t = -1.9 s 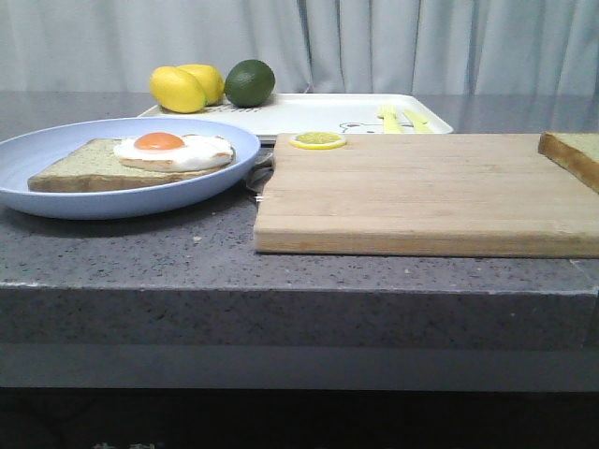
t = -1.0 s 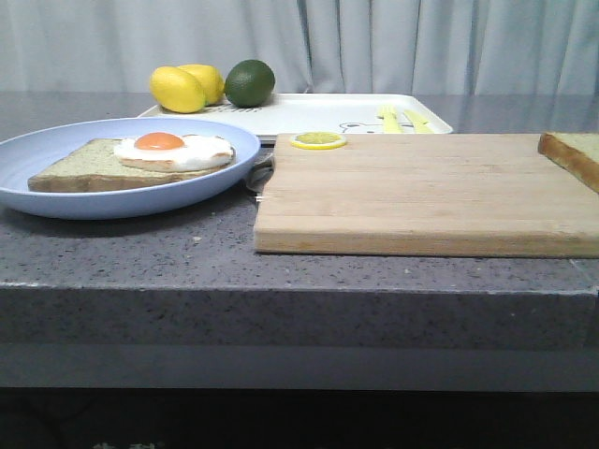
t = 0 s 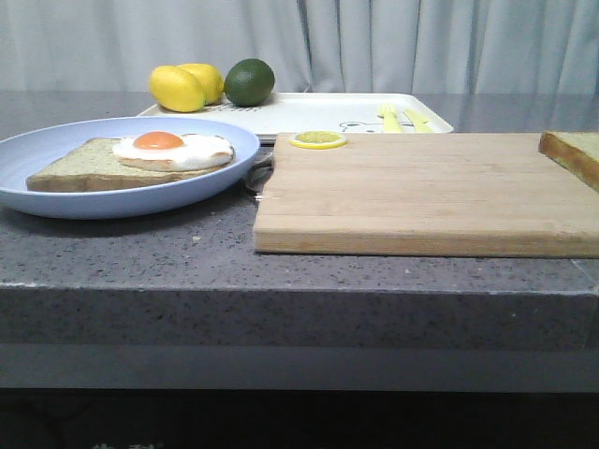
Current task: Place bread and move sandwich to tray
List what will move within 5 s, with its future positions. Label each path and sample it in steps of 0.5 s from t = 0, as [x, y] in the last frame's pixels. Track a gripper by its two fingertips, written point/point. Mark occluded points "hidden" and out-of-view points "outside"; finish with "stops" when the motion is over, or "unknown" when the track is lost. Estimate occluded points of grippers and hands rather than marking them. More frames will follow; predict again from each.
top bread slice: [578, 157] [578, 157] [578, 157] [578, 157] [578, 157] [578, 157] [576, 158] [557, 74] [273, 12] [160, 61] [120, 121]
robot's right gripper: outside outside outside outside outside outside outside outside outside [195, 24]/[204, 40] [188, 83]/[199, 101]

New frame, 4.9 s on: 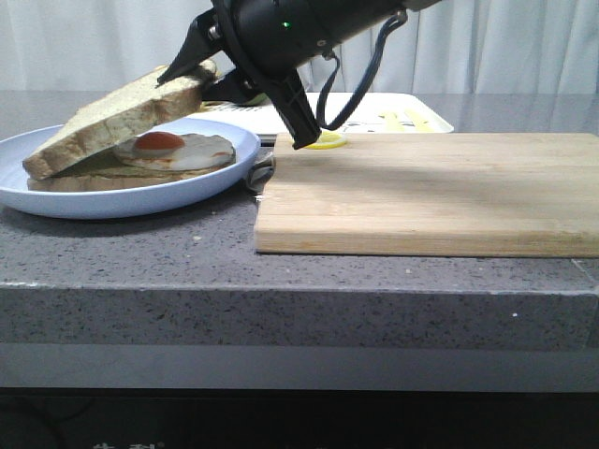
top bread slice: [120, 120] [119, 127] [120, 133] stops
robot's right gripper: [188, 79]/[198, 95] [193, 90]/[206, 108] [184, 73]/[219, 124] [278, 51]/[306, 87] outside outside outside outside stops

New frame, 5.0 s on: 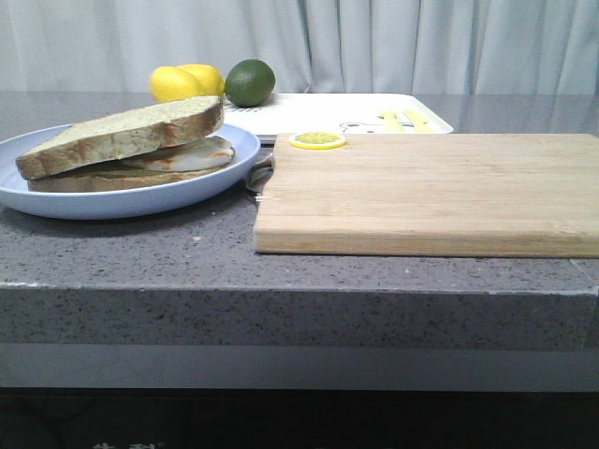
top bread slice: [121, 135] [121, 135] [121, 135] [121, 135] [121, 135] [114, 134] [116, 110] [162, 79] [227, 54] [258, 75] [272, 80]
blue plate: [120, 168] [120, 168] [120, 168] [120, 168] [120, 168] [114, 168] [114, 138] [158, 103] [222, 77] [255, 99] [273, 105]
bottom bread slice: [127, 168] [127, 168] [127, 168] [127, 168] [127, 168] [121, 169] [116, 149] [159, 115] [225, 84] [259, 102] [273, 104]
fried egg: [174, 152] [174, 152] [174, 152] [174, 152] [174, 152] [169, 153] [169, 147] [207, 118] [261, 81] [289, 94] [305, 97]
robot's left gripper: outside outside outside outside outside/[8, 147] outside outside [57, 42]/[61, 41] [148, 59]/[150, 58] [187, 98]/[188, 97] [211, 100]/[213, 99]

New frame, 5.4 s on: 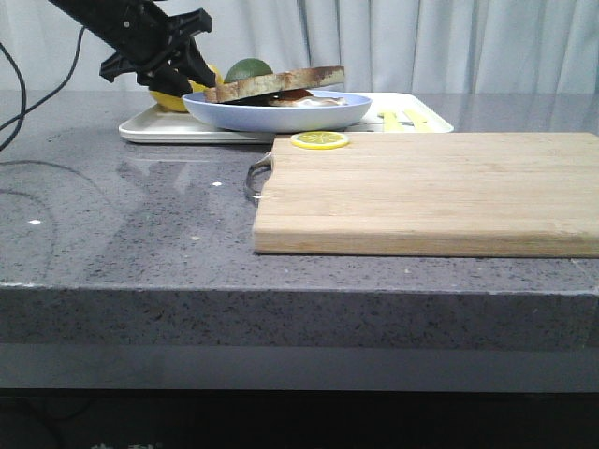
robot's left gripper: [201, 95]/[219, 86] [198, 82]/[227, 67] [207, 26]/[209, 25] [193, 27]/[193, 27] [152, 62]/[152, 62] outside outside outside outside outside outside

